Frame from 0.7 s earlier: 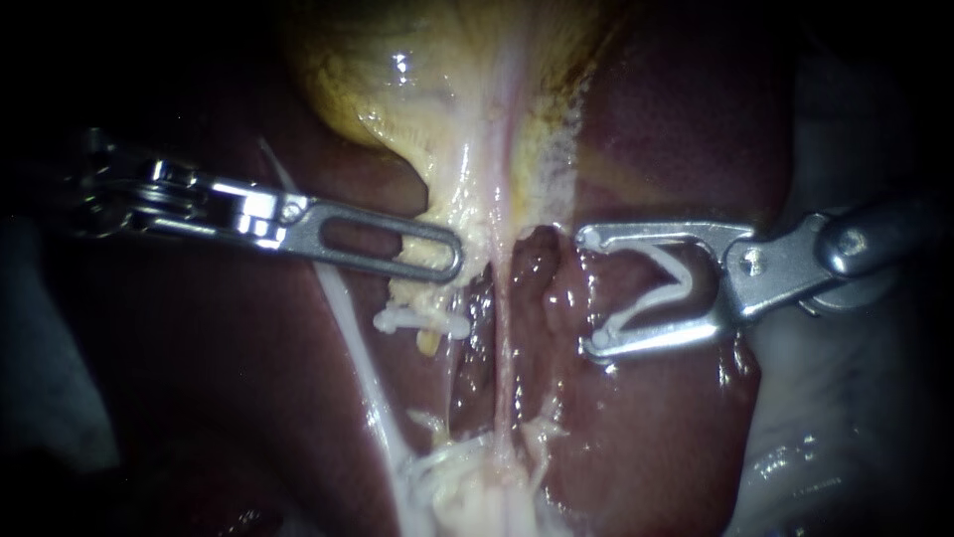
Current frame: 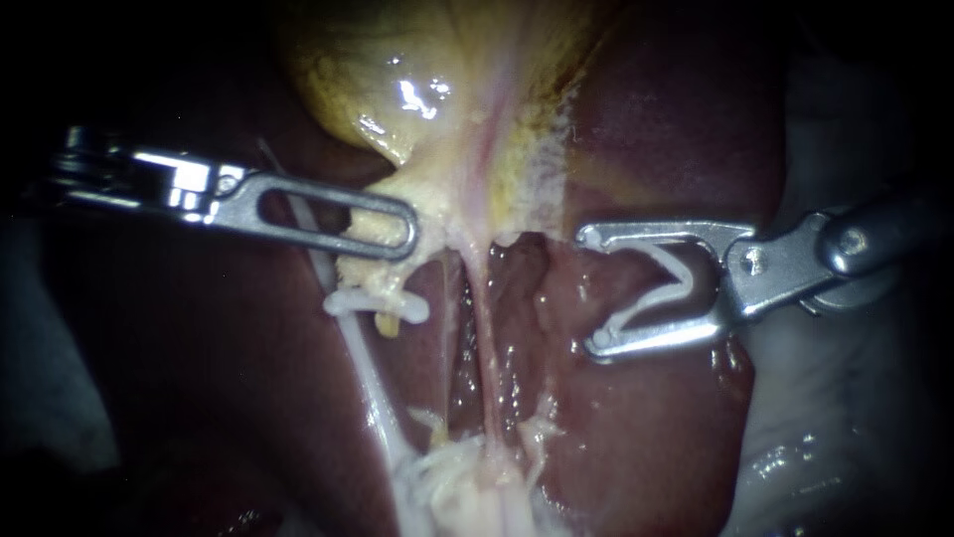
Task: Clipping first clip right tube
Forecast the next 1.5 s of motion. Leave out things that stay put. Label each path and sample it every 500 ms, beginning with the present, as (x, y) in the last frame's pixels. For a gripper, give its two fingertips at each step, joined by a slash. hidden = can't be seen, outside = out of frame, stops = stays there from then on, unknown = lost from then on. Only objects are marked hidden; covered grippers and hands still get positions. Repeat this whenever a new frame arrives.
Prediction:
white surgical clip: (644, 286) (609, 323) (539, 406) (502, 446)
right gripper: (580, 236)/(589, 351) (551, 278)/(552, 382) (491, 367)/(486, 453) (455, 409)/(455, 492)

